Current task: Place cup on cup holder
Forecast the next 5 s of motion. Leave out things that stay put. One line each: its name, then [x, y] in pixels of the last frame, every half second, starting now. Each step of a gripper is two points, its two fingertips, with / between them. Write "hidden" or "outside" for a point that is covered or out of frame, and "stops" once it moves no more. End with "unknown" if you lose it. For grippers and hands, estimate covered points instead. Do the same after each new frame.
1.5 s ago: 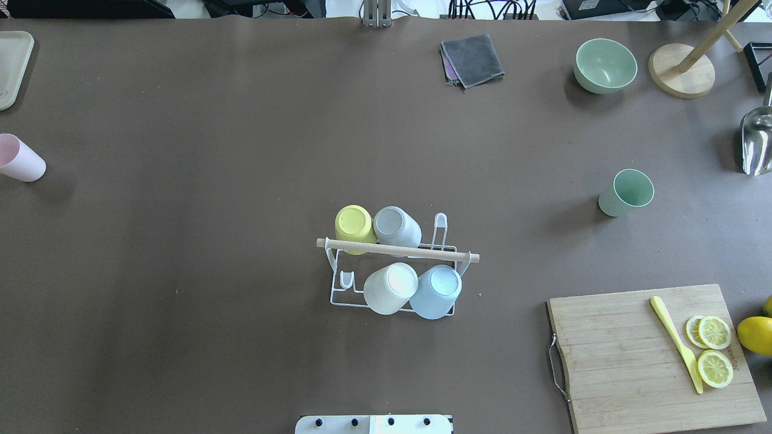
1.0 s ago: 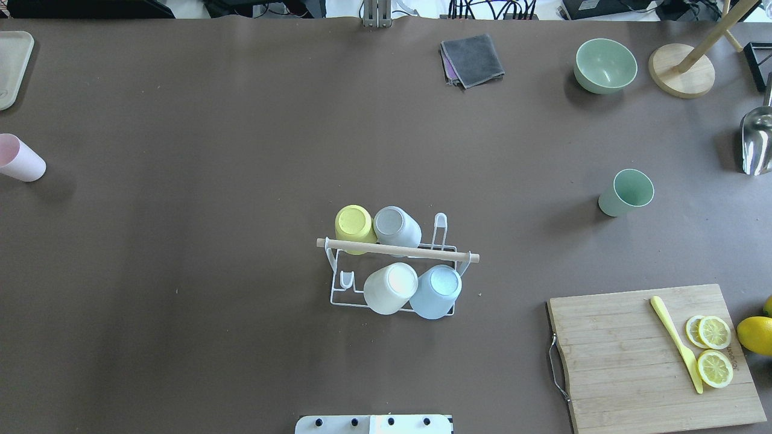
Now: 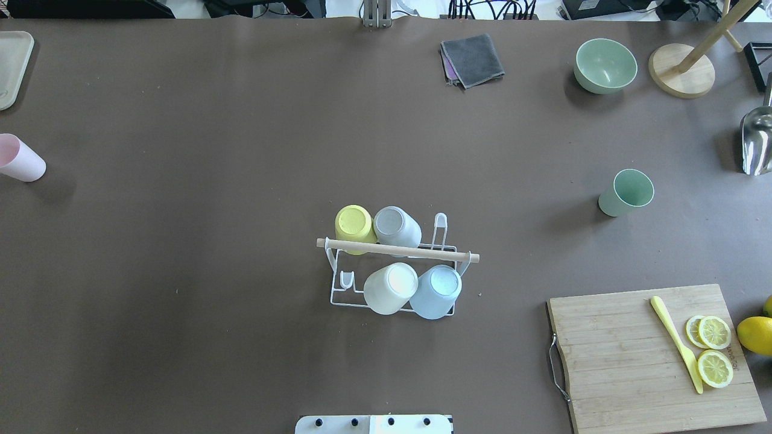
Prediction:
robot's left gripper: outside outside outside outside outside outside outside [16, 120]/outside [29, 127]/[4, 163] [35, 133]/[9, 168] [32, 140]/[6, 175]
robot's right gripper: outside outside outside outside outside outside outside [747, 157]/outside [680, 151]/[718, 139] [616, 132]/[656, 118] [585, 136]/[623, 121]

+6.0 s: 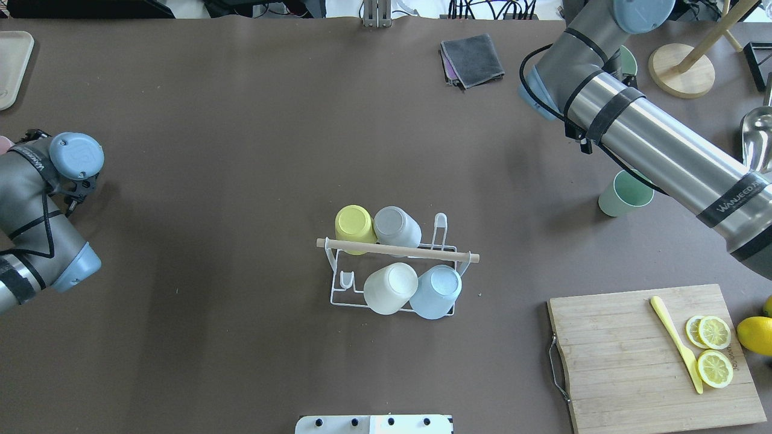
pink cup: [18, 158] hidden hidden hidden hidden [27, 104] [37, 80] [47, 79] [67, 84] [106, 93] [136, 96]
robot's left gripper: [16, 148]/outside [3, 149]/outside outside outside outside [21, 71]/[10, 107] [31, 48]/[21, 87] [45, 54]/[37, 94] [71, 73]/[66, 113] [109, 83]/[108, 123] [141, 81]/[145, 123]
robot's right gripper: [587, 154]/[621, 133] [587, 169]/[618, 146] [593, 182]/[622, 156] [599, 187]/[624, 157] [599, 196]/[620, 165] [608, 200]/[627, 169] [615, 203]/[631, 172] [617, 205]/[632, 175] [621, 208]/[635, 178] [622, 215]/[636, 184] [625, 216]/[638, 188]

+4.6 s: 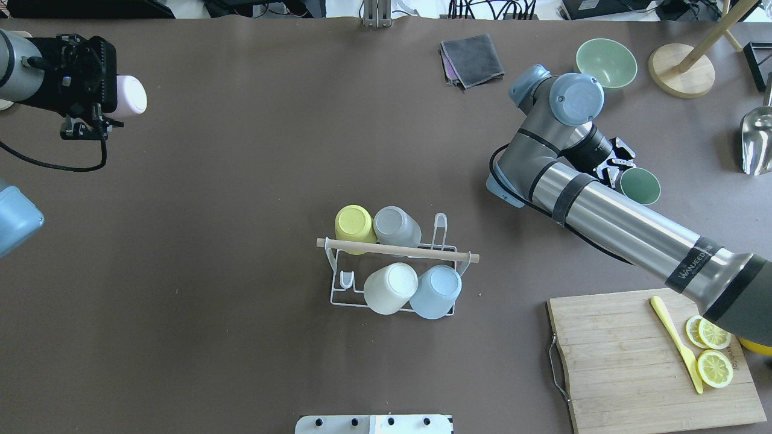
pink cup: [117, 95] [142, 100] [169, 139] [189, 192] [203, 237] [222, 241] [265, 272] [310, 257] [329, 267] [337, 274] [343, 270]
mint green cup: [633, 190] [634, 192] [634, 174] [610, 144] [567, 111] [526, 80] [503, 74] [514, 86] [527, 94] [520, 92] [487, 95]
robot's left gripper: [119, 82]/[119, 123] [147, 83]/[152, 125] [184, 119]/[189, 164] [220, 183]/[220, 233] [230, 217]/[224, 270] [250, 223]/[243, 273] [292, 252]/[285, 304] [333, 238]/[329, 288] [354, 248]/[351, 296] [359, 253]/[356, 300] [364, 248]/[363, 294]
robot's right gripper: [623, 216]/[637, 185] [628, 215]/[638, 192] [630, 200]/[641, 176] [609, 167]/[620, 142] [564, 129]/[577, 105] [514, 96]/[528, 76] [498, 92]/[507, 69] [508, 104]/[514, 80] [521, 113]/[527, 88] [513, 111]/[518, 82] [474, 115]/[485, 87]

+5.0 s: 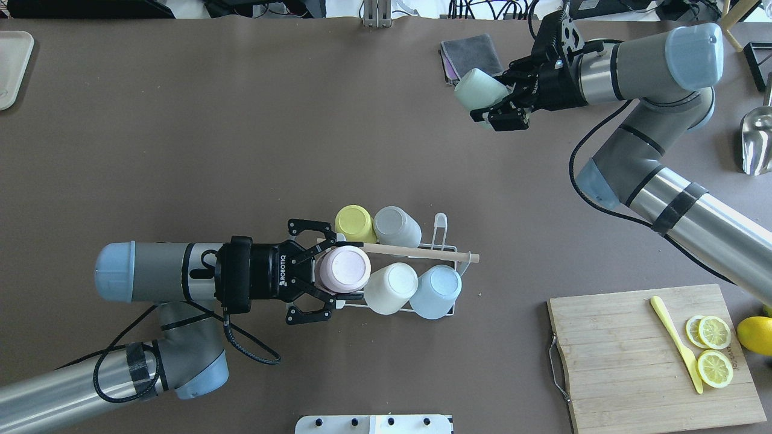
mint green cup: [484, 95] [460, 123] [442, 170] [437, 195] [438, 203] [441, 210] [446, 219] [444, 230] [444, 235] stops
robot's left gripper: [364, 249]/[363, 294] [363, 256]/[362, 299] [363, 256]/[362, 300] [362, 248]/[362, 298] [359, 241]/[360, 300] [339, 222]/[341, 283] [296, 191]/[301, 251] [257, 147]/[269, 198] [208, 123]/[225, 171] [163, 120]/[181, 166] [152, 134]/[176, 177]
robot's right gripper: [472, 114]/[483, 86] [447, 141]/[456, 111] [426, 196]/[433, 163] [423, 213]/[430, 180] [426, 222]/[432, 188] [428, 231]/[434, 197] [436, 239]/[441, 204] [443, 246]/[449, 202] [462, 249]/[466, 202] [539, 219]/[541, 180] [608, 180]/[622, 155]

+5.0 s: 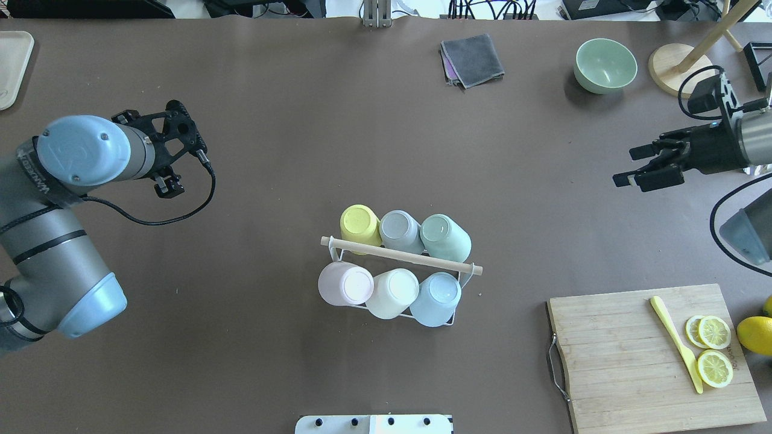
robot's left gripper: [150, 134]/[174, 177] [106, 128]/[137, 164] [9, 98]/[53, 124] outside outside outside outside outside outside outside outside
robot's right gripper: [616, 181]/[631, 157] [708, 190]/[732, 176] outside outside outside outside outside stops

